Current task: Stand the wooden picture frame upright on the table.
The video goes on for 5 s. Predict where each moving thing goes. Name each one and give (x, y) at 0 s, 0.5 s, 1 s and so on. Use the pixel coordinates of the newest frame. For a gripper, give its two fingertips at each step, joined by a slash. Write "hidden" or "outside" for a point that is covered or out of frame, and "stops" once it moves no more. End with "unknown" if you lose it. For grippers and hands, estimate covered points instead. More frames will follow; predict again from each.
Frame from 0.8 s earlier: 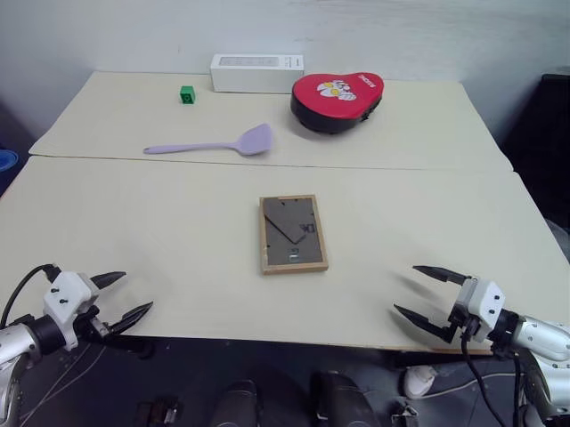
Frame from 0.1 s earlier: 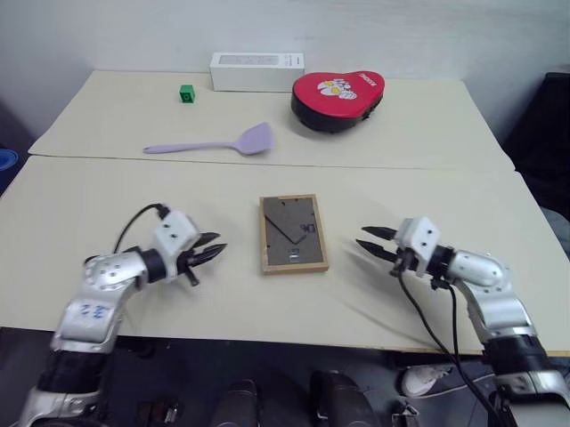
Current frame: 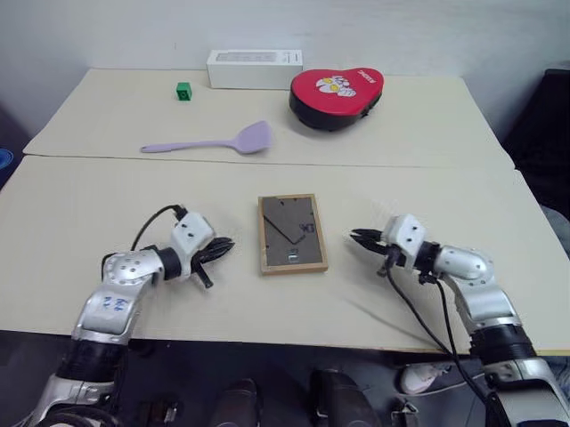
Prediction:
wooden picture frame: (293, 234) (289, 233) (282, 233) (284, 232) (287, 231) (282, 222) (278, 210) (280, 206) (279, 202) (271, 197) (273, 210)
left gripper: (232, 239)/(235, 243) (246, 240)/(247, 242) (221, 261)/(221, 263) (249, 254)/(245, 256) (275, 246)/(270, 250) (270, 245)/(267, 248) (263, 240)/(258, 239) (263, 239)/(257, 236) (261, 235)/(256, 234) (252, 223)/(248, 227) (254, 229)/(250, 233)
right gripper: (351, 230)/(349, 235) (327, 244)/(327, 248) (333, 251)/(333, 254) (323, 251)/(323, 254) (318, 252)/(318, 255) (338, 241)/(335, 249) (319, 209)/(309, 235) (290, 193)/(277, 234) (297, 197)/(287, 244) (334, 189)/(325, 235) (321, 197)/(315, 231)

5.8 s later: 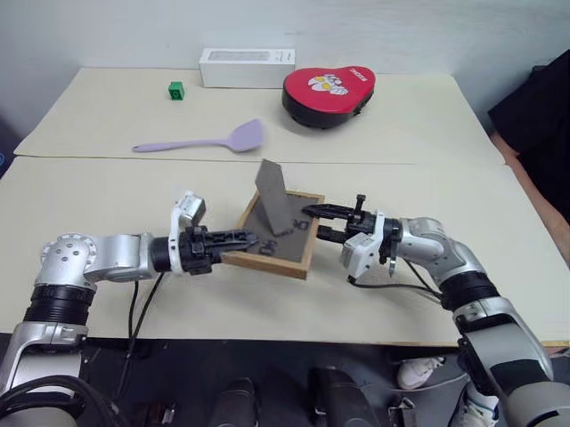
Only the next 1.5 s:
wooden picture frame: (277, 230) (300, 208) (336, 184) (351, 174)
left gripper: (258, 238)/(254, 243) (236, 225)/(239, 242) (218, 222)/(231, 252) (212, 219)/(229, 254)
right gripper: (301, 210)/(298, 225) (315, 208)/(316, 217) (336, 207)/(341, 207) (345, 207)/(351, 205)

